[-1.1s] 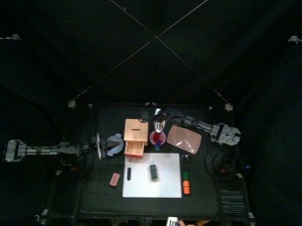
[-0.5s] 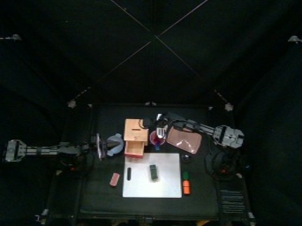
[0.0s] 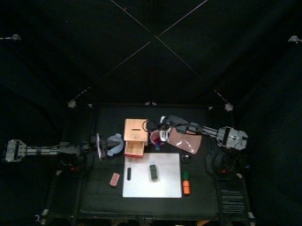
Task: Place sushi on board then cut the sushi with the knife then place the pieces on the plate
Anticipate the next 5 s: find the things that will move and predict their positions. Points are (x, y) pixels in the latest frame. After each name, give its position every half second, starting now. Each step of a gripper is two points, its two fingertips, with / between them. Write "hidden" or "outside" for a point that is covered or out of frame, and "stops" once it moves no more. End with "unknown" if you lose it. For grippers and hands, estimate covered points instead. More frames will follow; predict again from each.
red plastic knife: (157, 135) (157, 135) (157, 135) (156, 135) (157, 135) (160, 132) (161, 137) (160, 148) (158, 154) (155, 155) (154, 155)
left gripper: (119, 142)/(119, 144) (119, 142)/(119, 144) (119, 142)/(119, 144) (119, 142)/(119, 144) (119, 142)/(119, 144) (120, 142)/(120, 144) (124, 142)/(124, 147) (130, 143)/(130, 152) (137, 145)/(137, 157) (144, 149)/(144, 160) (147, 151)/(148, 161)
right gripper: (159, 128)/(158, 137) (158, 129)/(157, 138) (158, 131)/(156, 138) (157, 133)/(156, 137) (159, 132)/(158, 134) (164, 130)/(164, 132) (168, 136)/(168, 137) (170, 146)/(170, 148) (170, 153)/(170, 155) (167, 154)/(167, 156) (165, 154)/(165, 156)

